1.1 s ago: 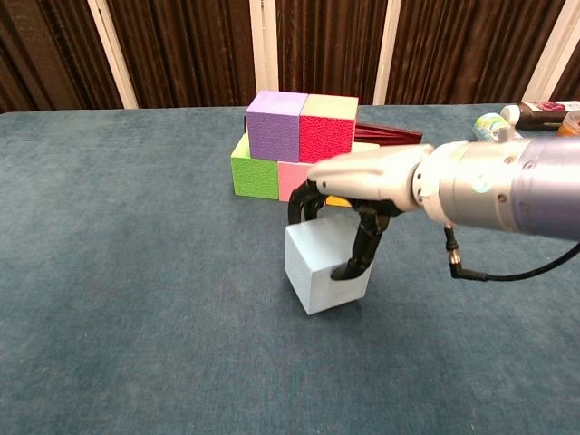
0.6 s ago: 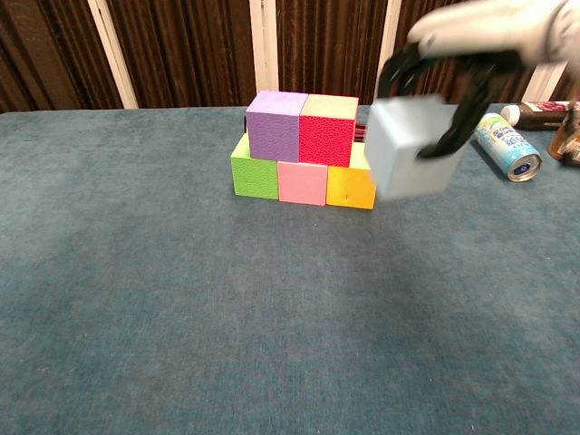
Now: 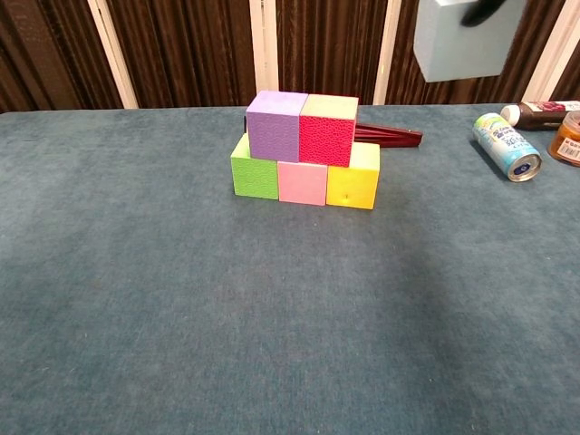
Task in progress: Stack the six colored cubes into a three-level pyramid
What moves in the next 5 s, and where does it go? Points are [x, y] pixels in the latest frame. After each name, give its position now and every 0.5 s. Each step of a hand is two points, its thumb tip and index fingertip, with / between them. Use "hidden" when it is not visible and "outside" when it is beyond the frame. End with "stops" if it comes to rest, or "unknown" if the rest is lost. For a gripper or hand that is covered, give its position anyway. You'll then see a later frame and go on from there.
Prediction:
light blue cube: [468, 34] [346, 9] [290, 27] [279, 48] [284, 59] [291, 64] [297, 68] [297, 71] stops
robot hand: [466, 22]/[432, 0] [337, 0]/[331, 0] [278, 13]/[282, 0] [267, 36]/[272, 16] [274, 50]/[277, 30] [282, 55]/[283, 35] [289, 60]/[287, 39] [290, 63]/[288, 42] stops

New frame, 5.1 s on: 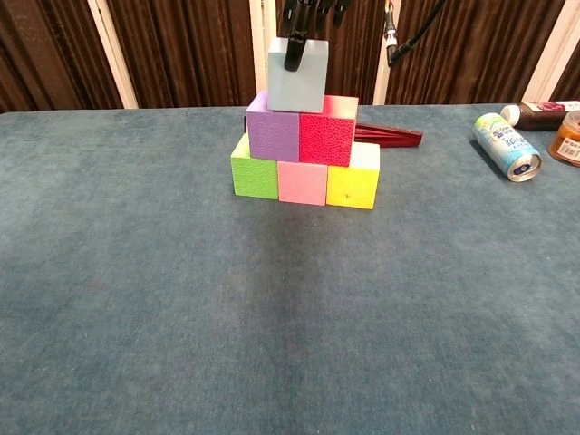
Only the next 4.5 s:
robot hand: [291, 67]/[287, 45] [289, 69]/[285, 46] [285, 68]/[281, 44] [269, 66]/[265, 32] [266, 65]/[264, 29] [260, 64]/[259, 28] [264, 39]/[261, 15] [269, 8]/[266, 0] outside outside

